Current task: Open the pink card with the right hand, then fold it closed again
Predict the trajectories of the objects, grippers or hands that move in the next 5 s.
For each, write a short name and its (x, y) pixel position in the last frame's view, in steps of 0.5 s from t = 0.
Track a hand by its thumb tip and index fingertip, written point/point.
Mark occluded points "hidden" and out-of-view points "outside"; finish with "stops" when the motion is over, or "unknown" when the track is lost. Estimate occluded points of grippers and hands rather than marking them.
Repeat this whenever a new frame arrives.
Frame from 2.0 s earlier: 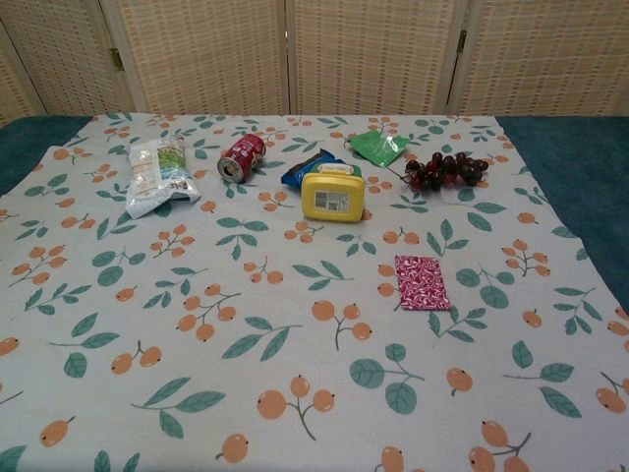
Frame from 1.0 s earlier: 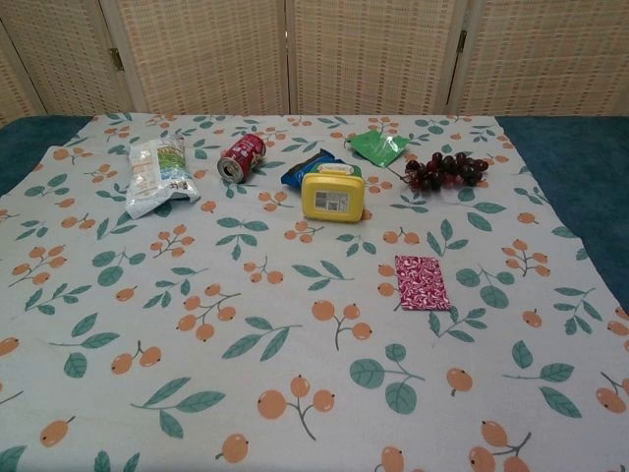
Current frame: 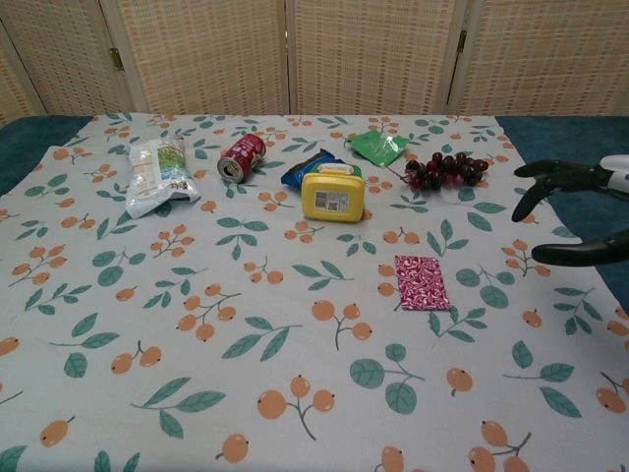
pink patterned card: (422, 282) (422, 282) (422, 282) (424, 282) (433, 283) (468, 283) (511, 282) stops
pink patterned card: (422, 283) (422, 283) (422, 283) (422, 283) (426, 283) (437, 283) (441, 283) (441, 283) (443, 283) (451, 283) (451, 283)
robot hand: (536, 254)/(515, 218) (469, 287)/(464, 253) (433, 300)/(434, 268) (413, 308)/(418, 275) (421, 312)/(427, 279) (457, 313)/(461, 280) (494, 310)/(497, 278) (439, 308)/(443, 275) (422, 310)/(428, 278) (438, 310)/(444, 278) (431, 312)/(436, 280)

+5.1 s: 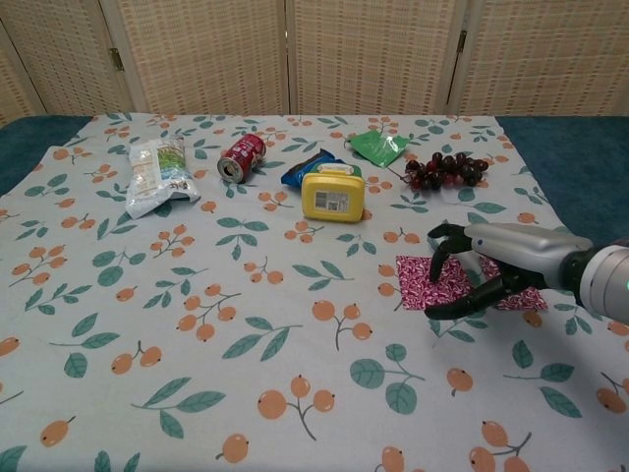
pink patterned card: (513, 282) (513, 282) (517, 281) (517, 281) (521, 281) (529, 281) stops
pink patterned card: (450, 283) (463, 283) (472, 283) stops
robot hand: (429, 313)/(433, 280) (450, 311)/(456, 279) (472, 307)/(477, 276) (489, 304)/(494, 274) (509, 305)/(515, 279) (495, 296)/(495, 261) (463, 297)/(458, 252) (434, 309)/(428, 253) (428, 315)/(418, 253) (429, 318)/(415, 253) (432, 318)/(417, 255)

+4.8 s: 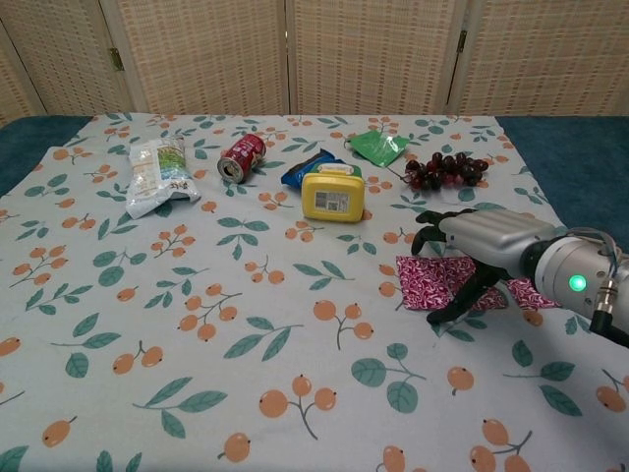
pink patterned card: (423, 283) (428, 286) (453, 270) (510, 265) (531, 277) (528, 280) stops
robot hand: (430, 319)/(415, 254) (434, 318)/(421, 258) (468, 302)/(444, 239) (527, 297)/(496, 233) (547, 307)/(519, 247) (546, 308)/(516, 250) (548, 309)/(515, 248) (537, 309)/(503, 243) (503, 311)/(470, 245) (486, 313)/(454, 247) (481, 314)/(450, 249)

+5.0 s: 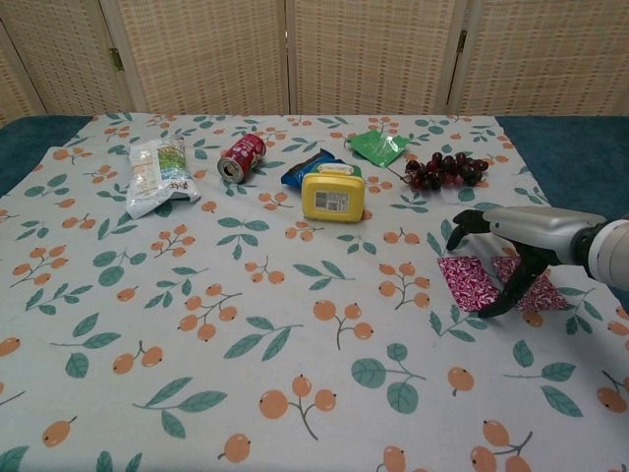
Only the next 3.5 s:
pink patterned card: (472, 283) (473, 285) (482, 270) (514, 271) (527, 277) (527, 278) stops
robot hand: (481, 314)/(450, 249) (481, 314)/(456, 255) (495, 297)/(471, 243) (526, 299)/(505, 245) (540, 305)/(516, 251) (541, 306)/(512, 249) (551, 299)/(520, 236) (602, 264)/(564, 188)

